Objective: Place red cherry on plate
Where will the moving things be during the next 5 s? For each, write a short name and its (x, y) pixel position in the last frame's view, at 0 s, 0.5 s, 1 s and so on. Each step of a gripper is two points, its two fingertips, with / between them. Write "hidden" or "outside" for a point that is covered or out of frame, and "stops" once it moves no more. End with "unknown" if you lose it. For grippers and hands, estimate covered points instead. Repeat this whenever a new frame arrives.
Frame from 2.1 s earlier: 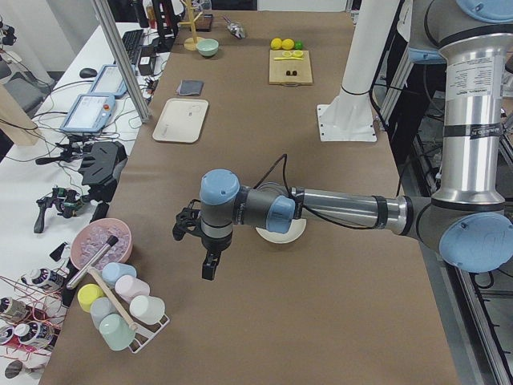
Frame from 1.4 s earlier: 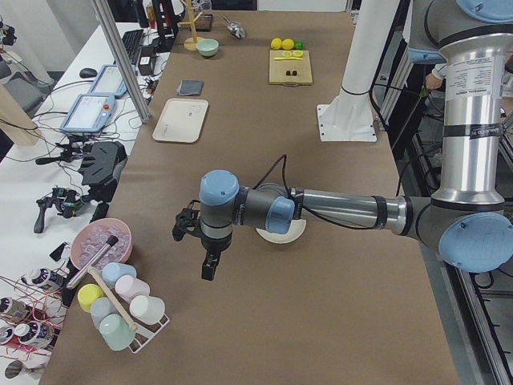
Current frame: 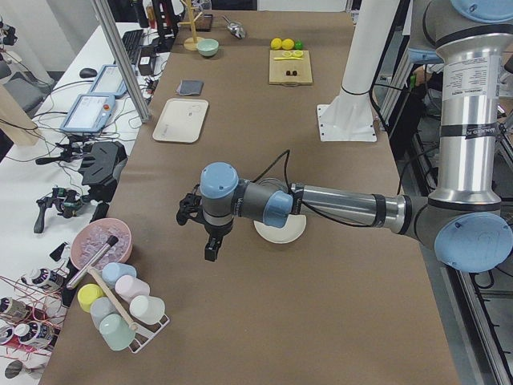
cream round plate: (280, 224) (280, 221) (280, 218) (280, 216) (280, 216) (279, 213) (272, 198) (230, 158) (231, 134) (243, 124) (255, 119)
robot's left gripper: (214, 257)/(224, 231) (231, 243)/(239, 218) (255, 246)/(262, 224) (267, 252)/(274, 232) (270, 246)/(273, 240) (271, 240)/(271, 239) (261, 222)/(262, 221) (223, 180)/(224, 179) (228, 146)/(228, 145) (250, 135)/(250, 135) (258, 132)/(258, 132)
robot's right gripper: outside outside outside outside outside outside outside outside outside outside (251, 5)/outside

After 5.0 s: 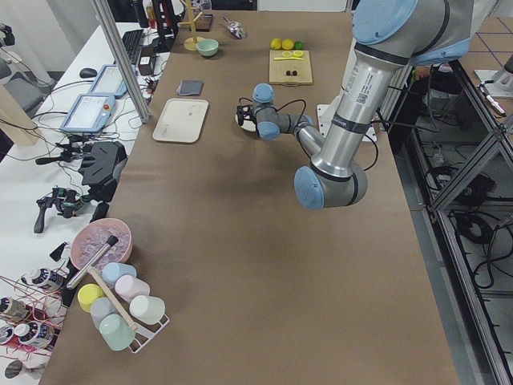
pair of dark red cherries: (292, 73) (292, 73) (292, 73) (292, 73) (292, 73) (292, 73) (292, 73) (292, 73) (291, 72) (286, 73) (280, 74)
robot's left gripper: (258, 132)/(258, 132) (254, 135)/(253, 126) (233, 139)/(232, 122) (218, 146)/(221, 130) (216, 150)/(219, 134) stops
robot's right gripper: (251, 5)/outside (253, 17)/(257, 12) (264, 32)/(268, 27) (276, 58)/(279, 52) (289, 70)/(291, 62) (293, 70)/(294, 63) (294, 71)/(295, 67) (295, 71)/(296, 68) (294, 70)/(294, 70) (290, 65)/(291, 65) (286, 64)/(286, 63)

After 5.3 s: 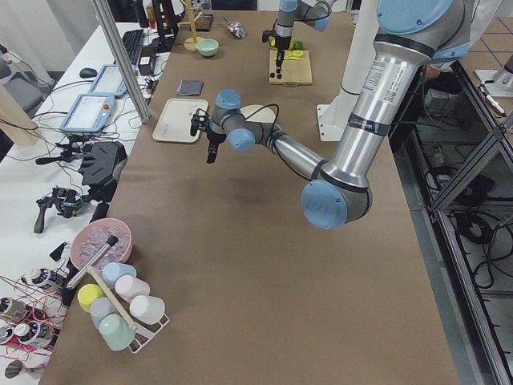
pair of dark red cherries: (276, 75) (262, 95) (257, 108) (257, 116) (257, 121) stops
robot's left gripper: (209, 163)/(212, 146) (202, 177)/(207, 160) (203, 180)/(208, 164) (203, 181)/(208, 164) (202, 188)/(209, 171) (191, 210)/(203, 192) (191, 243)/(204, 222) (198, 254)/(210, 232) (202, 257)/(213, 232) (201, 267)/(211, 240) (202, 270)/(212, 242)
robot's right gripper: (279, 73)/(279, 73) (264, 95)/(264, 95) (259, 110)/(259, 110) (259, 117)/(260, 116) (251, 102)/(254, 95) (241, 70)/(243, 61) (243, 33)/(243, 26) (253, 12)/(252, 6) (256, 3)/outside stops

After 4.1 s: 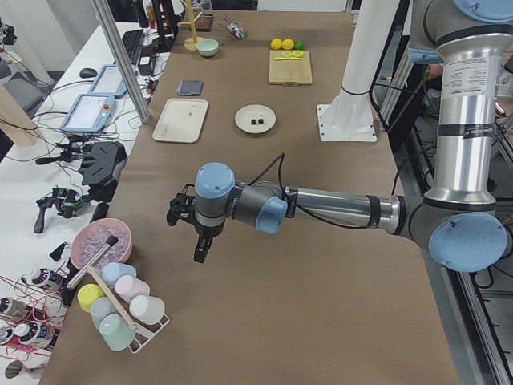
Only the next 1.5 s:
robot's left gripper: (202, 259)/(212, 233) (202, 269)/(211, 241) stops

